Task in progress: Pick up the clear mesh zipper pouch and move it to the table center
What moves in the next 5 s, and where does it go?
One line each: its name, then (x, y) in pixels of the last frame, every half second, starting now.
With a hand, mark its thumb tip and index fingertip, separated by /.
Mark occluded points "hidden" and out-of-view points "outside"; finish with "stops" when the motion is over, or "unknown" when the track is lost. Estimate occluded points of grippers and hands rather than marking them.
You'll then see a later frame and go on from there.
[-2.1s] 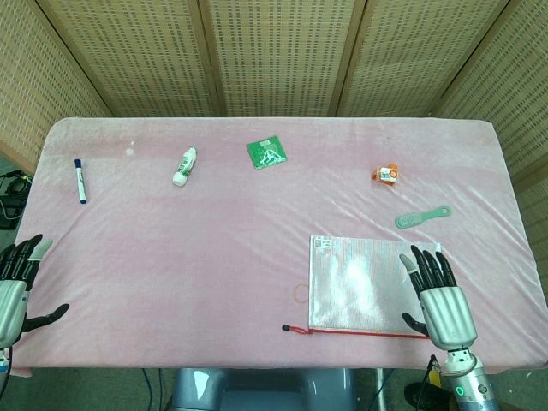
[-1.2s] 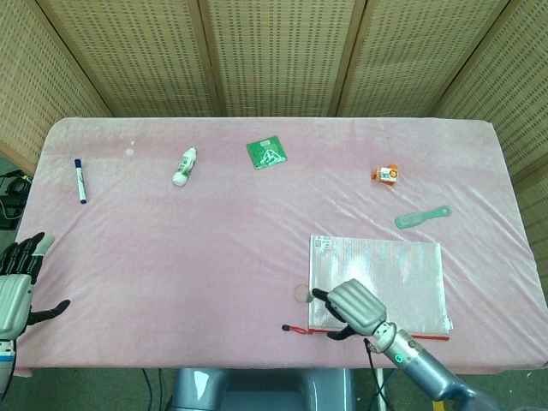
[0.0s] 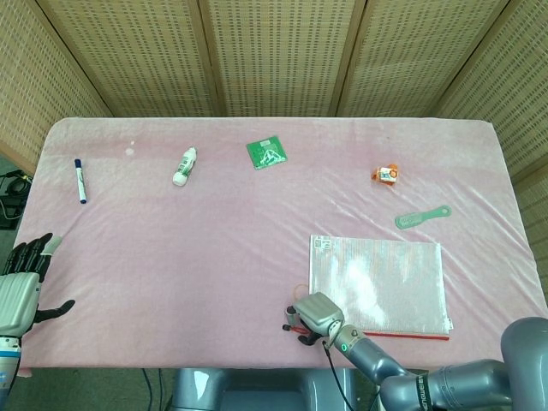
clear mesh pouch with red zipper: (377, 287) (377, 287) (377, 287) (374, 286) (361, 286) (336, 284) (306, 281) (303, 281) (304, 281) (306, 279) (309, 273)
left robot hand: (74, 301)/(62, 237) (74, 301)/(62, 237) (74, 301)/(62, 237) (74, 301)/(62, 237) (74, 301)/(60, 237) (73, 300)/(59, 236) (74, 299)/(61, 235) (127, 278)/(124, 215) (196, 274)/(201, 221) (256, 278)/(262, 235) (266, 277)/(263, 247)
right robot hand: (299, 337)/(293, 325) (301, 335)/(297, 327) (300, 334)/(298, 329) (296, 330)/(294, 325) (284, 316)/(284, 310) (269, 297)/(269, 292) (251, 282)/(251, 276) (257, 278)/(257, 272) (260, 273)/(259, 267) (260, 267)/(260, 261) (262, 266)/(261, 259)

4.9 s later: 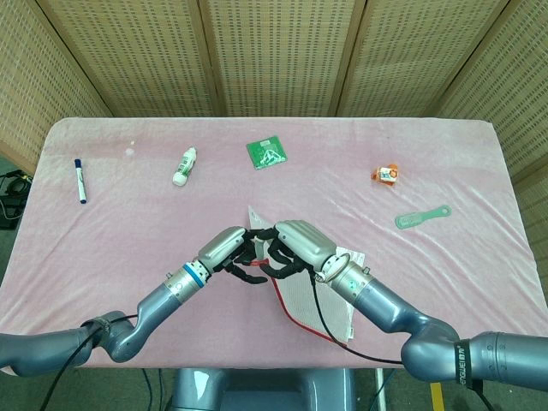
clear mesh pouch with red zipper: (308, 274) (311, 267) (306, 256) (300, 240) (294, 228) (285, 222) (278, 222) (273, 222) (268, 219) (261, 212) (262, 214)
left robot hand: (267, 279)/(263, 246) (263, 266)/(264, 252) (265, 260)/(267, 250) (266, 257)/(269, 248) (264, 254)/(267, 246) (261, 251)/(264, 244) (260, 249)/(262, 243) (261, 245)/(263, 239) (260, 238)/(261, 231) (253, 224)/(254, 217) (248, 217)/(247, 209)
right robot hand: (261, 266)/(260, 259) (266, 265)/(265, 259) (274, 269)/(273, 263) (277, 271)/(276, 265) (279, 269)/(278, 263) (285, 263)/(284, 257) (292, 257)/(292, 251) (296, 254)/(296, 248) (303, 256)/(303, 250) (316, 262)/(315, 256) (330, 270)/(330, 265)

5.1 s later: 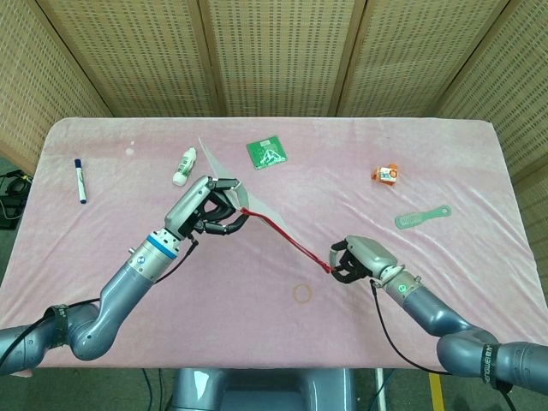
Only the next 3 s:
clear mesh pouch with red zipper: (262, 215) (265, 217) (266, 218) (267, 219) (260, 228) (230, 264) (230, 264)
left robot hand: (247, 215)/(246, 207) (241, 210)/(240, 203) (240, 209)/(238, 201) (239, 208)/(237, 201) (233, 214)/(231, 192) (198, 236)/(192, 159) (125, 247)/(113, 178)
right robot hand: (333, 271)/(333, 266) (348, 276)/(348, 271) (354, 277)/(354, 271) (358, 276)/(358, 271) (361, 276)/(359, 260) (376, 277)/(369, 217) (411, 269)/(411, 206)

